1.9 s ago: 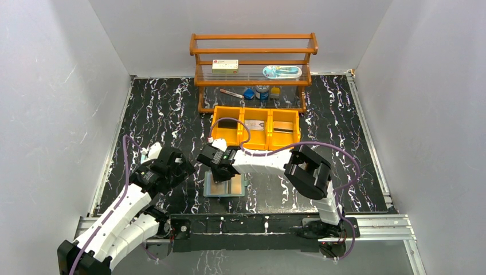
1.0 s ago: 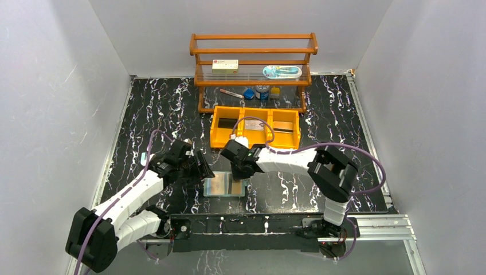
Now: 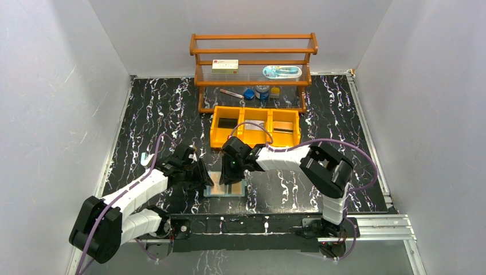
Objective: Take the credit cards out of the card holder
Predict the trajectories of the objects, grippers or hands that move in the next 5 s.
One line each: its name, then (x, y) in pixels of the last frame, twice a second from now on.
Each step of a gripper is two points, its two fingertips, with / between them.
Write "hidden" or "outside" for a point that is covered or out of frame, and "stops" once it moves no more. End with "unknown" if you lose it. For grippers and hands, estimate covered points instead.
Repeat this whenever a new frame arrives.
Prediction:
gold credit card: (218, 184) (217, 184) (216, 184) (216, 184) (216, 184) (216, 184) (216, 184) (221, 184) (229, 183) (235, 183) (235, 183)
left gripper: (207, 187)/(213, 185) (208, 187)/(214, 185) (207, 183)/(215, 180) (208, 183)/(217, 180) (209, 185)/(218, 180) (209, 185)/(218, 181) (209, 185)/(218, 181) (212, 184)/(221, 180) (219, 183)/(227, 179) stops
right gripper: (220, 184)/(227, 183) (222, 184)/(228, 184) (222, 185)/(228, 184) (222, 185)/(228, 184) (222, 185)/(228, 184) (222, 185)/(228, 184) (222, 185)/(228, 184) (227, 180)/(233, 181) (236, 173)/(241, 175) (240, 169)/(245, 172) (236, 172)/(242, 174)

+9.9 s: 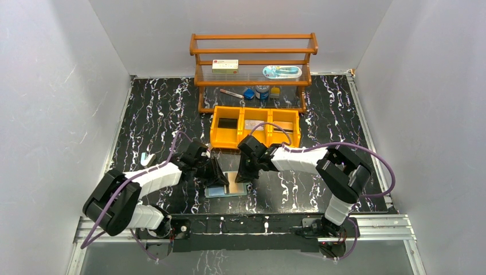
gold credit card: (233, 182) (232, 182) (227, 181) (224, 179) (222, 178) (221, 178) (219, 170) (229, 162) (237, 158) (241, 158) (241, 158)
left gripper: (225, 186)/(229, 184) (223, 185)/(226, 184) (220, 182)/(222, 181) (218, 181)/(220, 179) (217, 180)/(219, 179) (216, 180)/(219, 178) (215, 172)/(217, 171) (224, 164)/(226, 162) (232, 161)/(234, 158) stops
right gripper: (235, 182)/(241, 182) (235, 182)/(241, 182) (236, 180)/(241, 180) (230, 181)/(235, 181) (228, 182)/(233, 182) (229, 182)/(234, 182) (229, 172)/(237, 174) (237, 159)/(247, 163) (242, 153)/(250, 158) (239, 154)/(246, 158) (241, 156)/(244, 158)

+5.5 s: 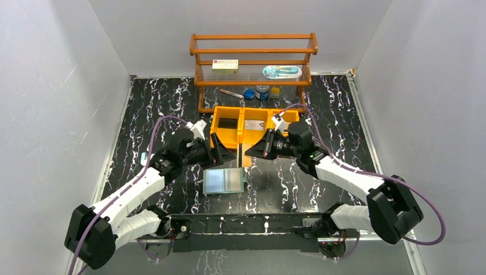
gold credit card: (245, 155) (273, 133) (282, 130) (283, 127) (284, 125) hidden hidden hidden (285, 125) stops
left gripper: (224, 163)/(235, 157) (216, 163)/(227, 157) (213, 165)/(225, 158) (212, 165)/(224, 158) (210, 165)/(222, 157) (209, 165)/(220, 157) (208, 166)/(219, 157) (208, 166)/(219, 158) (208, 166)/(219, 158) (208, 168)/(219, 162) (207, 170)/(218, 166)
right gripper: (245, 153)/(247, 155) (272, 133)/(274, 136) (281, 129)/(283, 132) (279, 127)/(282, 129) (278, 127)/(281, 130) (278, 126)/(282, 128) (277, 126)/(282, 128) (278, 123)/(283, 126) (275, 120)/(283, 125) (250, 134)/(262, 139) (233, 168)/(242, 171)

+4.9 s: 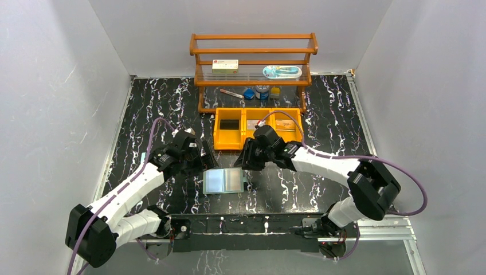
left gripper: (207, 169)/(218, 166) (207, 172)/(217, 168) (206, 177)/(215, 175) (207, 184)/(215, 182) (206, 186)/(214, 184) (202, 183)/(211, 181) (205, 187)/(212, 185) stops
right gripper: (234, 165)/(243, 169) (231, 175)/(240, 178) (231, 177)/(240, 180) (229, 179)/(237, 181) (227, 179)/(234, 181) (226, 178)/(233, 181) (223, 176)/(231, 179) (218, 173)/(225, 176) (213, 173)/(221, 176) (226, 173)/(235, 175) (230, 175)/(240, 177)

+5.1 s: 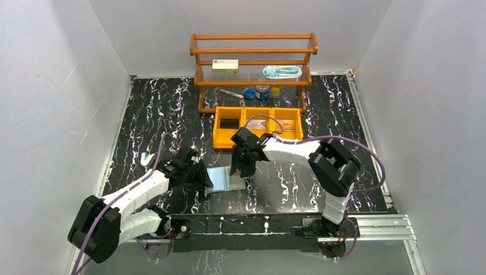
left gripper: (206, 188)/(213, 186) (206, 190)/(213, 188) (206, 190)/(213, 188) (208, 190)/(215, 188) (208, 188)/(216, 186) (208, 187)/(216, 185) (208, 187)/(216, 185) (208, 187)/(216, 185) (205, 186)/(213, 184) (198, 183)/(206, 179) (194, 180)/(201, 175)
right gripper: (230, 175)/(241, 178) (229, 175)/(238, 177) (230, 175)/(237, 176) (221, 175)/(229, 175) (228, 173)/(245, 173) (229, 174)/(244, 174) (229, 173)/(237, 173) (225, 174)/(232, 174) (217, 176)/(224, 175) (210, 178)/(218, 178) (207, 179)/(215, 179)

